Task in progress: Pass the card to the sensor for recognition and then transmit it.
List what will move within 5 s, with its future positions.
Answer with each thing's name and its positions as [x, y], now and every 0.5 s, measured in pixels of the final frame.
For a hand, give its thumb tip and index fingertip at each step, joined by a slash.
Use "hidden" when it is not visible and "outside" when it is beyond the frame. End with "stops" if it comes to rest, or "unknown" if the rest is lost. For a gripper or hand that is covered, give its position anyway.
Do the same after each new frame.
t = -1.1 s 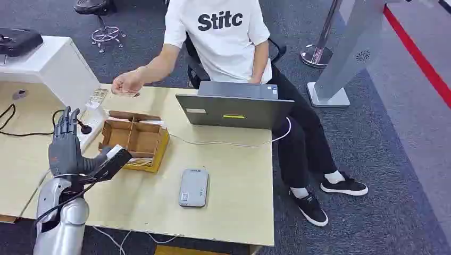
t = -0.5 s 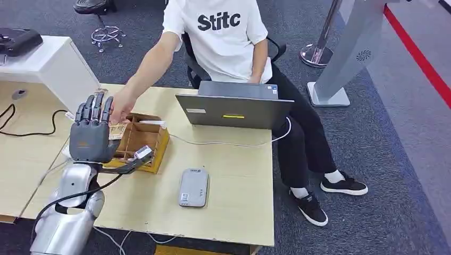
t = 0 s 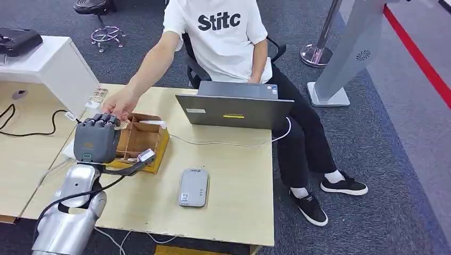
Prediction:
yellow printed card: [118, 127] [148, 137] [189, 167] hidden hidden [142, 120] [139, 119] [153, 102] [171, 102] [176, 115] [175, 116]
grey robot hand: [118, 131]/[116, 123] [151, 142]/[149, 132] [189, 168]/[192, 158] [188, 172]/[191, 164] [176, 163]/[177, 154] [145, 132]/[143, 123] [135, 124]/[133, 115] [134, 131]/[131, 104] [135, 137]/[130, 97] [130, 144]/[100, 106] [128, 162]/[98, 126]
human hand on the left: [125, 118]/[111, 119] [148, 101]/[133, 105] [148, 112]/[135, 114] [148, 112]/[135, 114] [151, 111]/[139, 114] [160, 110]/[148, 114] [156, 109]/[143, 116] [157, 96]/[148, 102] [168, 102]/[163, 106] [176, 117]/[171, 122] [175, 119]/[170, 124]

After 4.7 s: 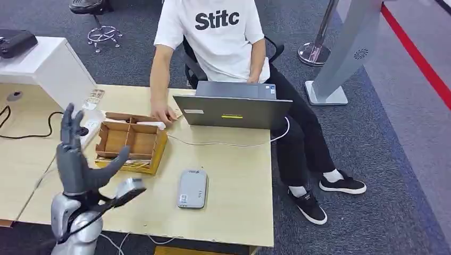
yellow printed card: hidden hidden hidden hidden hidden hidden hidden hidden [111, 131] [109, 128] [104, 120]
grey robot hand: [128, 149]/[80, 113] [128, 170]/[110, 135] [135, 175]/[137, 140] [141, 173]/[151, 138] [140, 176]/[151, 141] [137, 179]/[148, 144] [134, 178]/[143, 148] [130, 170]/[134, 155] [113, 149]/[113, 140] [102, 135]/[100, 125] [98, 130]/[96, 120]
human hand on the left: [175, 118]/[169, 123] [176, 119]/[171, 125] [177, 120]/[172, 125] [177, 120]/[173, 125] [177, 120]/[173, 125] [177, 120]/[173, 125] [172, 120]/[165, 125] [158, 118]/[144, 124] [150, 115]/[135, 122] [140, 117]/[116, 121] [131, 116]/[101, 117]

